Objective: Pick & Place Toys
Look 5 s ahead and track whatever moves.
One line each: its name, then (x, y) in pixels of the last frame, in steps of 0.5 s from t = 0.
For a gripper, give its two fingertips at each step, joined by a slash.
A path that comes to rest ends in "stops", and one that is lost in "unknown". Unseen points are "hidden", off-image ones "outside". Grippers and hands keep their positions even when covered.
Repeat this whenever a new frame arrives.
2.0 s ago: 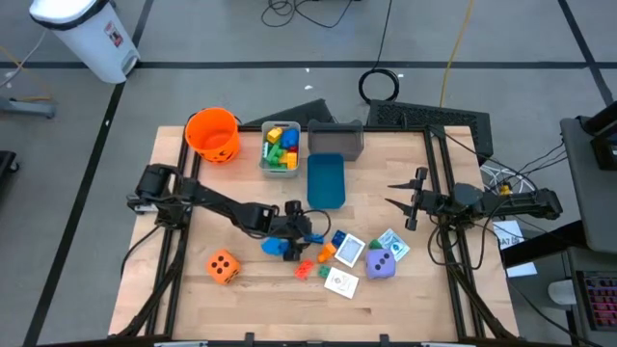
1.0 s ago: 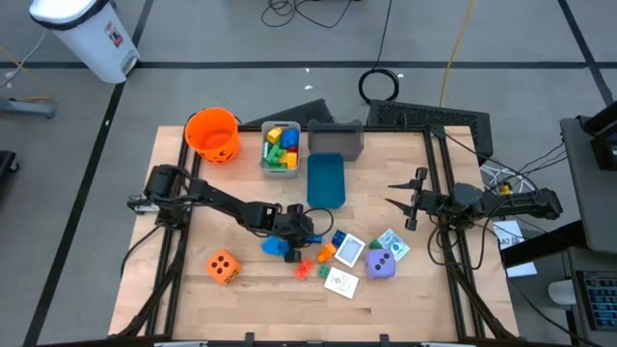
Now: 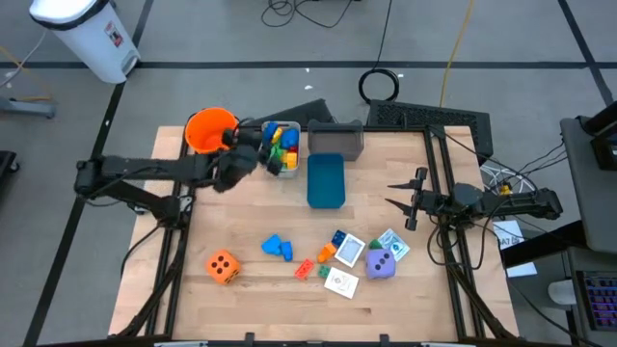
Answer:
long dark blue brick: (269, 132) hidden (278, 158) (278, 163) (278, 166) (278, 167) (278, 167) (278, 167) (279, 167) (282, 166) (285, 165)
robot's left gripper: (267, 133)/(272, 136) (277, 140)/(280, 144) (275, 156)/(276, 161) (276, 158)/(279, 167) (276, 157)/(283, 172) (272, 145)/(280, 161) (273, 163)/(280, 176) (247, 161)/(260, 168) (250, 159)/(264, 166) (254, 151)/(267, 160) (249, 146)/(263, 151)

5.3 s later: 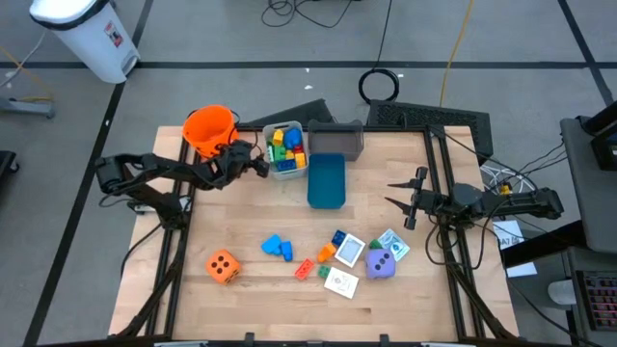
orange toy block: (327, 252) (327, 252) (327, 252) (326, 251) (326, 250) (326, 250) (326, 249) (326, 248) (324, 243) (310, 209) (279, 147)
robot's left gripper: (251, 148)/(265, 154) (260, 149)/(272, 157) (289, 177)/(295, 192) (316, 230)/(318, 249) (333, 243)/(334, 261) (332, 237)/(333, 256) (330, 238)/(332, 256) (331, 238)/(334, 255) (332, 241)/(333, 251) (317, 207)/(320, 217) (277, 133)/(285, 139)

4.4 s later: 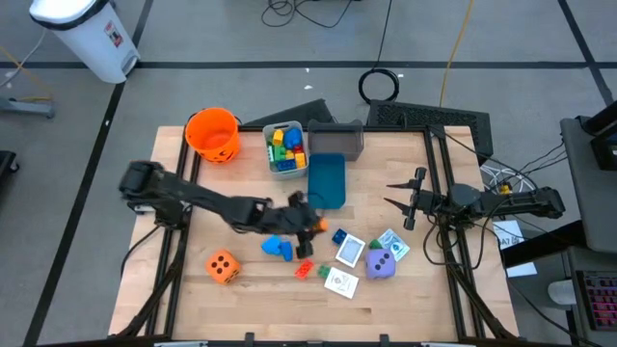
orange toy block: (319, 226) (284, 157) (274, 128) (281, 134) (286, 141) (287, 142) (288, 141) (293, 147) stops
robot's left gripper: (324, 221)/(326, 231) (282, 144)/(289, 151) (266, 122)/(274, 124) (277, 133)/(285, 136) (286, 141)/(294, 146) (284, 136)/(291, 143) (285, 136)/(291, 144) (282, 136)/(293, 151) (313, 161)/(319, 183) (293, 179)/(298, 201) (252, 164)/(260, 180)

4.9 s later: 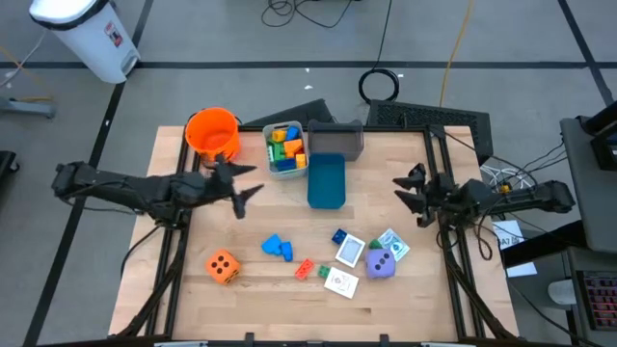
small dark blue brick: (339, 236) (339, 236) (339, 236) hidden hidden (332, 224) (329, 220) stops
robot's left gripper: (258, 168)/(265, 185) (251, 163)/(259, 178) (256, 167)/(265, 182) (257, 168)/(265, 183) (257, 168)/(265, 183) (257, 167)/(265, 182) (267, 174)/(273, 189) (308, 196)/(309, 215) (333, 208)/(333, 227) (333, 209)/(334, 226) (333, 211)/(333, 222)
robot's right gripper: (396, 191)/(395, 181) (344, 241)/(343, 219) (331, 251)/(335, 232) (331, 248)/(335, 231) (331, 245)/(333, 235) (326, 242)/(327, 233) (322, 224)/(321, 215) (324, 218)/(323, 209) (324, 220)/(323, 212) (324, 224)/(322, 215) (325, 225)/(323, 212)

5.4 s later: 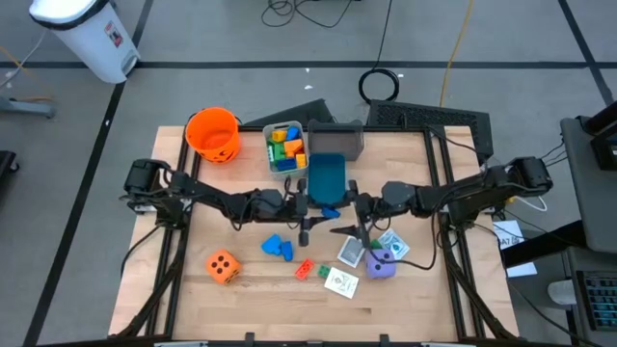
small dark blue brick: (331, 213) (327, 233) (295, 227) hidden hidden hidden hidden hidden hidden hidden hidden
blue heart-shaped toy: (272, 245) (272, 245) (272, 245) (272, 245) (272, 245) (272, 245) (255, 259) stops
robot's left gripper: (333, 211)/(334, 219) (334, 224)/(334, 225) (329, 220)/(329, 222) (297, 217)/(303, 232) (281, 222)/(292, 232) (281, 221)/(290, 230) (291, 212)/(291, 213) (287, 220)/(292, 233) (291, 215)/(283, 235) (292, 222)/(285, 234) (295, 210)/(293, 219)

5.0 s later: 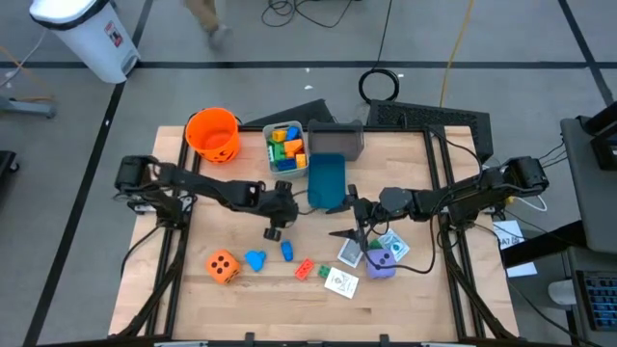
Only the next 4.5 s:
robot's left gripper: (295, 210)/(293, 219) (290, 144)/(294, 152) (272, 134)/(280, 136) (276, 137)/(288, 143) (270, 117)/(281, 125) (273, 140)/(280, 153) (277, 184)/(279, 200) (277, 197)/(281, 213) (263, 241)/(266, 256) (254, 252)/(259, 266)
robot's right gripper: (327, 231)/(324, 212) (327, 231)/(324, 211) (326, 228)/(324, 209) (326, 228)/(324, 209) (326, 228)/(324, 209) (326, 228)/(324, 209) (326, 229)/(324, 210) (330, 246)/(325, 225) (329, 241)/(324, 220) (328, 239)/(324, 218)

